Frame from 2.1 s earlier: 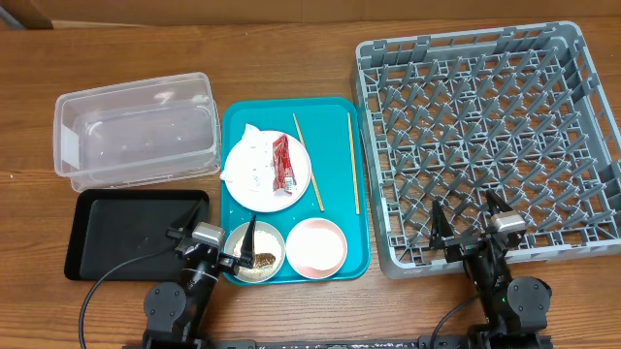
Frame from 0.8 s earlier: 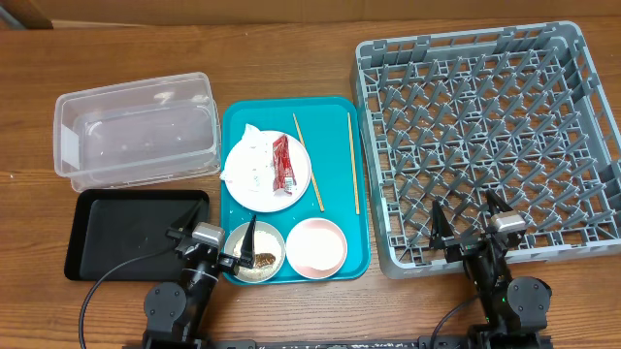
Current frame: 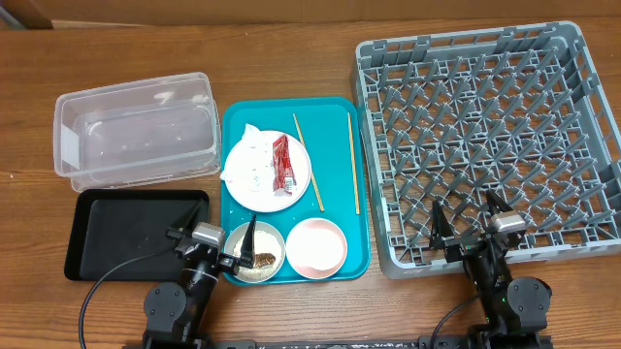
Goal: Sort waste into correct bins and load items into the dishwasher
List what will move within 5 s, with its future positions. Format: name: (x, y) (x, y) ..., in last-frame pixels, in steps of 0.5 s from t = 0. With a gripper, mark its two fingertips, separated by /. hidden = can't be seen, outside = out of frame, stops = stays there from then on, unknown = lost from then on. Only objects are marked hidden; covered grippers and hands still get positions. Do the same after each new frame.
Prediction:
white cup: (317, 246) (317, 246) (317, 246) (317, 246) (317, 246) (317, 246) (317, 246) (317, 246) (319, 246) (322, 243) (322, 229)
robot's left gripper: (203, 201)/(253, 217) (203, 201)/(253, 217) (203, 201)/(253, 217) (205, 201)/(255, 218) (235, 204)/(275, 232) (216, 189)/(265, 216) (246, 191)/(286, 200) (283, 238)/(319, 249) (299, 235)/(321, 242) (300, 242)/(300, 242) (302, 220)/(302, 220)
robot's right gripper: (433, 207)/(487, 196) (433, 207)/(487, 196) (433, 207)/(487, 196) (433, 207)/(487, 196) (403, 229)/(442, 203) (414, 227)/(458, 193) (396, 192)/(434, 176) (392, 189)/(426, 171) stops

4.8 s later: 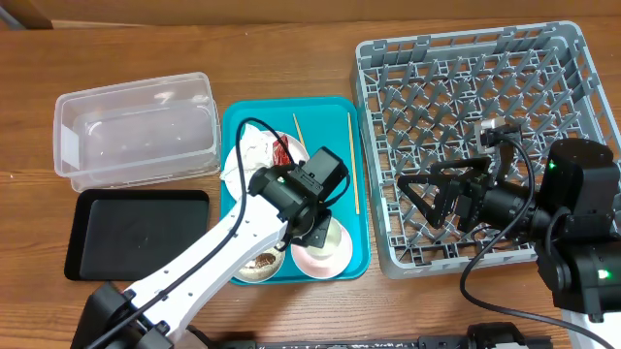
white cup: (322, 238) (322, 215) (318, 190) (318, 178) (332, 180) (389, 185) (447, 201) (442, 207) stops
robot's left gripper: (302, 233)/(302, 233) (298, 214)/(298, 214) (293, 174)/(293, 174) (301, 177)/(301, 177) (305, 180)/(306, 180) (275, 183)/(297, 174) (267, 185)/(294, 176) (260, 194)/(291, 183) (278, 216)/(313, 223) (274, 232)/(299, 233) (271, 241)/(289, 237)
robot's right gripper: (391, 189)/(426, 171) (391, 189)/(426, 172) (379, 195)/(401, 170) (334, 216)/(341, 173) (319, 206)/(323, 181) (403, 194)/(431, 193) (436, 217)/(468, 226) (421, 211)/(471, 224) (398, 159)/(447, 170) (394, 165)/(442, 176) (394, 168)/(443, 179)

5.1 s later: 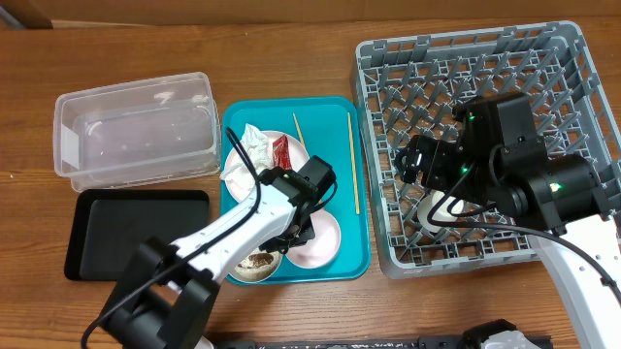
small pink dish: (310, 238) (306, 227) (306, 225) (306, 225) (307, 226) (319, 238) stops
grey-white bowl: (252, 252) (250, 252) (249, 252) (249, 252) (249, 252) (249, 252) (249, 252) (244, 250) (239, 248) (211, 232) (195, 224)
white rice: (254, 254) (252, 255) (251, 255) (251, 255) (251, 255) (251, 255) (251, 255) (246, 254) (240, 253) (206, 243) (191, 243)
brown food scrap: (255, 260) (253, 261) (252, 261) (252, 261) (252, 261) hidden (252, 261) (246, 259) (239, 258) (204, 247) (182, 247)
robot's left gripper: (274, 242)/(286, 240) (262, 242)/(292, 233) (261, 223)/(281, 214) (301, 229)/(301, 229) (328, 240)/(328, 240) (338, 256)/(338, 256) (279, 224)/(302, 223) (259, 238)/(279, 232) (270, 238)/(270, 238) (247, 224)/(247, 223) (204, 205)/(204, 205)

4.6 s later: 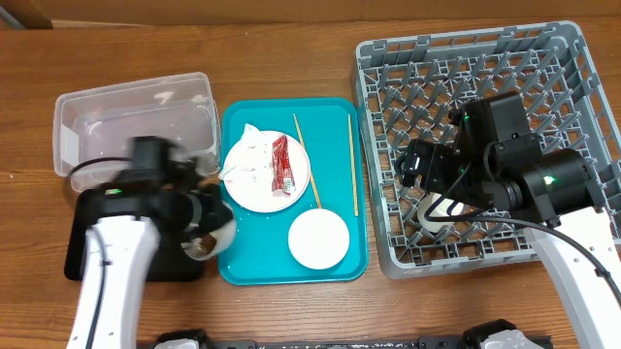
grey-white bowl: (205, 229) (193, 222) (181, 216) (172, 210) (175, 210) (195, 211) (219, 231) (238, 238) (250, 243) stops
white rice: (198, 240) (190, 244) (181, 247) (175, 249) (175, 249) (174, 248) (169, 244) (163, 236) stops
brown food scrap: (195, 244) (179, 248) (163, 251) (150, 254) (150, 254) (150, 254) hidden (147, 252) (147, 252) hidden hidden
red wrapper: (282, 166) (282, 166) (282, 166) (282, 166) (282, 166) (282, 166) (282, 166) (282, 166) (282, 166) (258, 161) (219, 152)
robot's left gripper: (232, 217)/(233, 217) (202, 205)/(202, 204) (171, 200)/(171, 200) (168, 198)/(168, 198) (171, 200)/(171, 200) (203, 199)/(203, 199) (253, 229)/(253, 229) (267, 235)/(267, 235) (261, 249)/(290, 248) (258, 164)/(293, 161) (279, 190)/(279, 190)

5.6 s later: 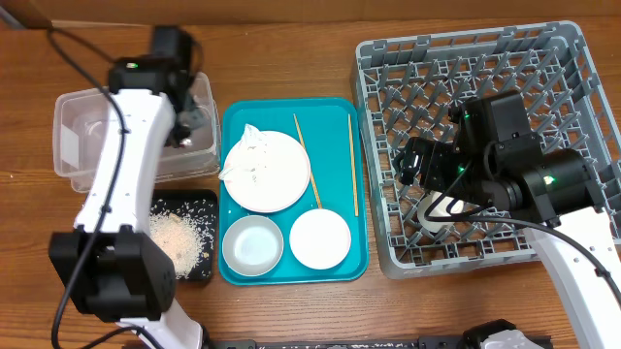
crumpled white napkin: (249, 159) (249, 159) hidden hidden hidden hidden (151, 150) hidden hidden hidden hidden
robot's left gripper: (175, 135)/(175, 135) (171, 159)/(212, 140) (228, 163)/(269, 159) (241, 174)/(269, 176) (255, 188)/(255, 188) (221, 133)/(221, 133) (159, 149)/(183, 140) (185, 145)/(221, 137) (188, 172)/(226, 166) (177, 199)/(221, 192) (188, 207)/(247, 200)

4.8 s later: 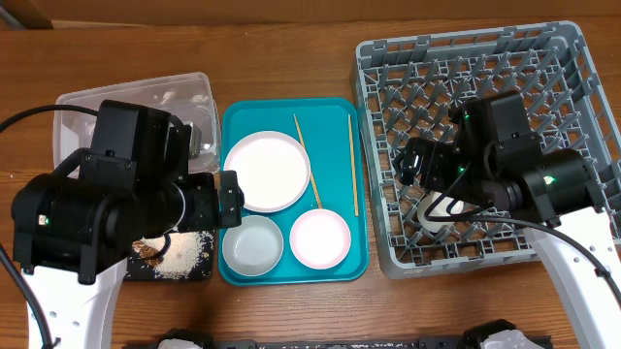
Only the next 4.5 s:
small pink dish: (320, 238) (320, 238) (320, 238) (320, 238) (320, 238) (320, 238) (320, 238) (320, 238) (322, 234) (325, 226)
robot's left gripper: (182, 207)/(242, 199) (190, 206)/(250, 198) (159, 155)/(225, 161) (175, 196)/(232, 205) (202, 212)/(250, 222) stops
robot's right gripper: (393, 172)/(444, 183) (393, 172)/(444, 183) (393, 171)/(444, 183) (393, 171)/(444, 183) (393, 171)/(444, 183) (393, 171)/(444, 183) (375, 162)/(421, 169) (308, 225)/(340, 209) (315, 231)/(335, 214) (318, 233)/(336, 216)

